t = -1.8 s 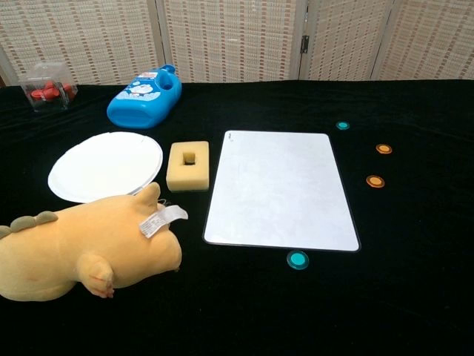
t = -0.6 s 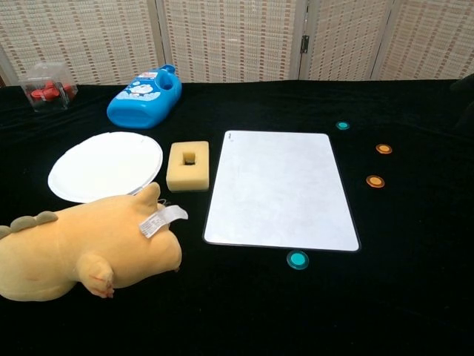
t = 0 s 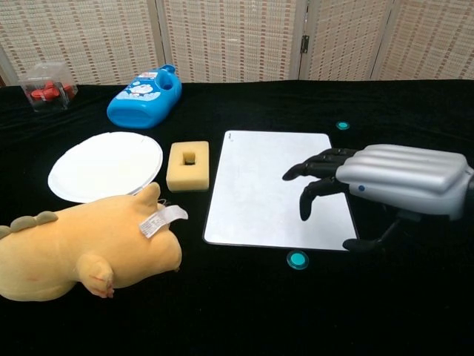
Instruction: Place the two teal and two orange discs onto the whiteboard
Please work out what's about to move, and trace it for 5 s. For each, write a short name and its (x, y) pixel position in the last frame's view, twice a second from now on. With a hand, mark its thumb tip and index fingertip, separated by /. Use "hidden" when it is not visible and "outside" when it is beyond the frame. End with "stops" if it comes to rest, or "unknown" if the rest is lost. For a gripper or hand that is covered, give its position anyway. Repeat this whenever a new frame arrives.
teal disc: (298, 260) (298, 260) (298, 260) (298, 259) (295, 236) (279, 211) (267, 216) stops
silver and black robot hand: (346, 244)/(304, 217) (325, 260)/(292, 241) (312, 269)/(286, 254) (308, 270)/(288, 257) (303, 247)/(284, 233) (287, 217)/(264, 199) (296, 190)/(268, 165) (337, 141)/(314, 114) (356, 125)/(340, 105) (350, 129)/(335, 109) (348, 128)/(338, 120)

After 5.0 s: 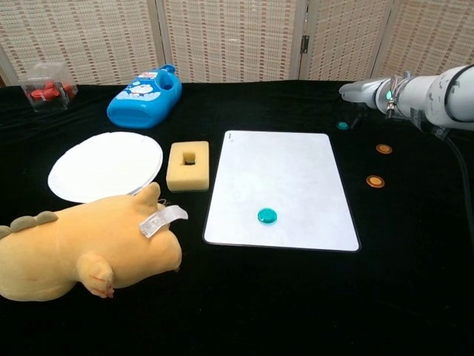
teal disc: (342, 125) (346, 126) (350, 128) (355, 130) (357, 131) (357, 133) (356, 136) stops
silver and black robot hand: (348, 128)/(338, 120) (353, 129)/(344, 121) (356, 130)/(346, 123) (362, 128)/(350, 120) (370, 126)/(356, 117) (369, 134)/(357, 125) (359, 138)/(346, 132) (370, 133)/(354, 121) (370, 135)/(352, 123) (367, 138)/(352, 128) (366, 140)/(353, 131)

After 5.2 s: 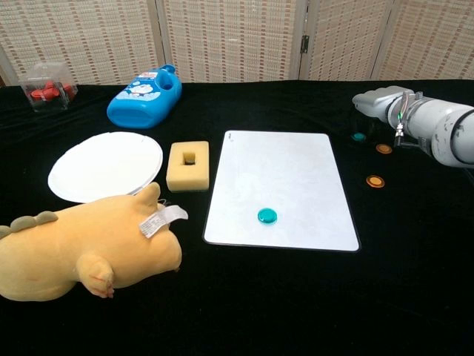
teal disc: (358, 137) (358, 138) (342, 129) (307, 151) (296, 190) (295, 211) (294, 215) stops
silver and black robot hand: (366, 141)/(354, 131) (366, 142)/(354, 132) (349, 134)/(337, 123) (315, 158)/(299, 145) (307, 197)/(287, 185) (307, 216)/(286, 205) (309, 203)/(276, 182) (361, 171)/(333, 149) (389, 189)/(366, 170) (385, 190)/(368, 174) (376, 183)/(361, 170)

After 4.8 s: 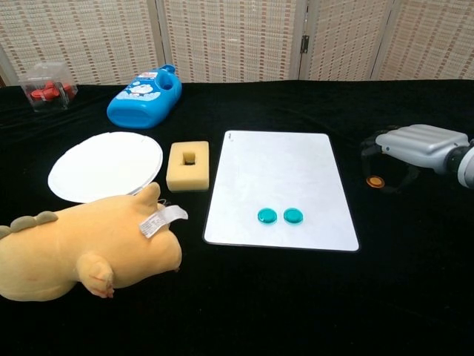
orange disc: (376, 181) (358, 166) (309, 161) (273, 165) (268, 176) stops
orange disc: hidden (384, 149) hidden hidden hidden (384, 149) (384, 149) (384, 149) (384, 149) (382, 148) (354, 146)
silver and black robot hand: (383, 188)/(368, 176) (365, 174)/(350, 160) (316, 168)/(301, 156) (280, 172)/(266, 160) (280, 171)/(255, 146) (353, 144)/(331, 122) (390, 149)/(373, 131) (393, 154)/(379, 140) (392, 154)/(378, 142) (388, 153)/(375, 142) (359, 152)/(346, 140)

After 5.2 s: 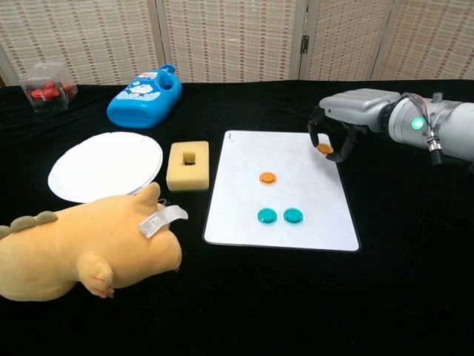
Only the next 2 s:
orange disc: (324, 149) (298, 165) (294, 171) (293, 179) (293, 179)
silver and black robot hand: (329, 156)/(316, 144) (303, 173)/(289, 160) (299, 179)/(285, 168) (298, 181)/(278, 165) (354, 122)/(331, 93)

